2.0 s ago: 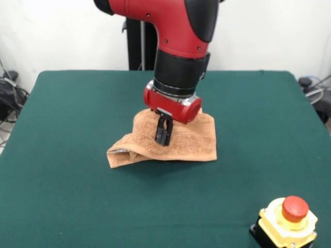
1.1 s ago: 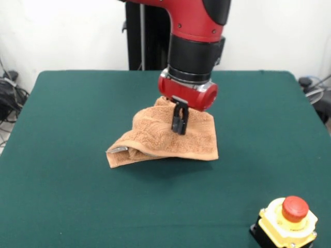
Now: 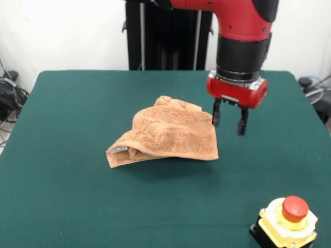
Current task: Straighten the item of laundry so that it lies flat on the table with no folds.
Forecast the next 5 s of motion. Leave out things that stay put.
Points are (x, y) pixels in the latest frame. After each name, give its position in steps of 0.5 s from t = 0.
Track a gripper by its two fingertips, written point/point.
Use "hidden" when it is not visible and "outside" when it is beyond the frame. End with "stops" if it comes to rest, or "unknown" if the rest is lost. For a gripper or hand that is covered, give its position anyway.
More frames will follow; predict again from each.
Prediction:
orange towel: (169, 132) (169, 132) (169, 132) (169, 132) (169, 132) (169, 132) (169, 132) (169, 132) (169, 135) (173, 139) (182, 145)
robot gripper: (215, 126)/(241, 135) (214, 114)/(241, 122) (194, 108)/(219, 118) (179, 105)/(204, 115) (161, 107)/(185, 118) (132, 110)/(156, 121) (122, 115)/(144, 127) (117, 123)/(138, 136) (123, 140)/(142, 152) (135, 153)/(154, 163) (154, 166)/(165, 172)

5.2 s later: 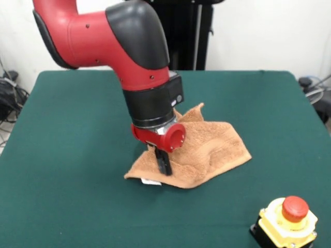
orange towel: (187, 148) (191, 149) (194, 150) (196, 151) stops
yellow emergency stop box with red button: (285, 225) (288, 227) (308, 236) (328, 245) hidden hidden hidden hidden hidden hidden hidden
robot gripper: (163, 172)/(169, 175) (183, 186)/(189, 188) (204, 195)/(210, 196) (220, 198)/(227, 199) (231, 197)/(239, 197) (249, 177)/(257, 177) (243, 150)/(251, 151) (218, 131)/(226, 132) (199, 126)/(207, 127) (191, 125)/(199, 127) (188, 131)/(195, 133)

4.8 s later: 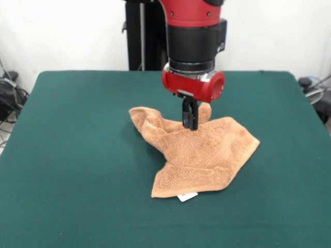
orange towel: (196, 151) (197, 152) (199, 154) (201, 156) (203, 157) (205, 157) (211, 159) (216, 160) stops
robot gripper: (186, 128)/(193, 130) (190, 136)/(197, 138) (194, 149)/(199, 153) (196, 155)/(202, 158) (198, 158)/(203, 161) (200, 159)/(205, 163) (210, 161)/(215, 164) (222, 153)/(227, 157) (231, 138)/(235, 140) (250, 114)/(255, 117) (240, 111)/(245, 113)

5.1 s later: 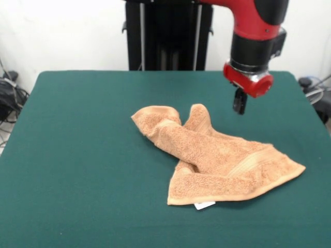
robot gripper: (236, 111)/(241, 114) (220, 112)/(226, 115) (215, 117)/(222, 120) (218, 134)/(226, 138) (215, 157)/(225, 162) (210, 188)/(221, 195) (178, 190)/(205, 209) (141, 184)/(168, 206) (130, 181)/(156, 204) (161, 175)/(190, 196) (194, 167)/(226, 187)

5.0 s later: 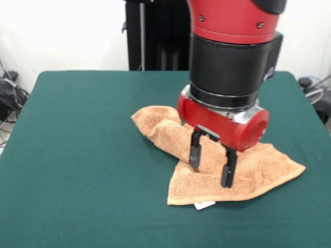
robot gripper: (194, 167)/(226, 187) (204, 167)/(236, 187) (196, 168)/(228, 188) (188, 174)/(216, 195) (184, 180)/(209, 200) (180, 182)/(203, 202) (173, 185)/(194, 204) (172, 190)/(193, 209) (181, 194)/(201, 213) (188, 194)/(206, 209) (194, 198)/(202, 205)

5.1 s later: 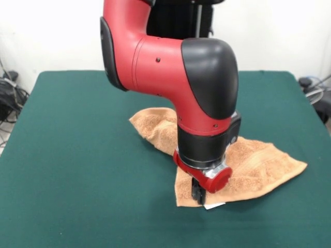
orange towel: (217, 159) (216, 164) (215, 181) (214, 203) (213, 211) stops
robot gripper: (195, 199)/(201, 204) (195, 211)/(201, 216) (197, 236)/(203, 238) (199, 247)/(206, 247) (193, 247)/(214, 247) (190, 229)/(219, 241) (189, 203)/(218, 223) (184, 194)/(213, 214) (176, 192)/(204, 213) (170, 186)/(194, 206) (168, 178)/(189, 197)

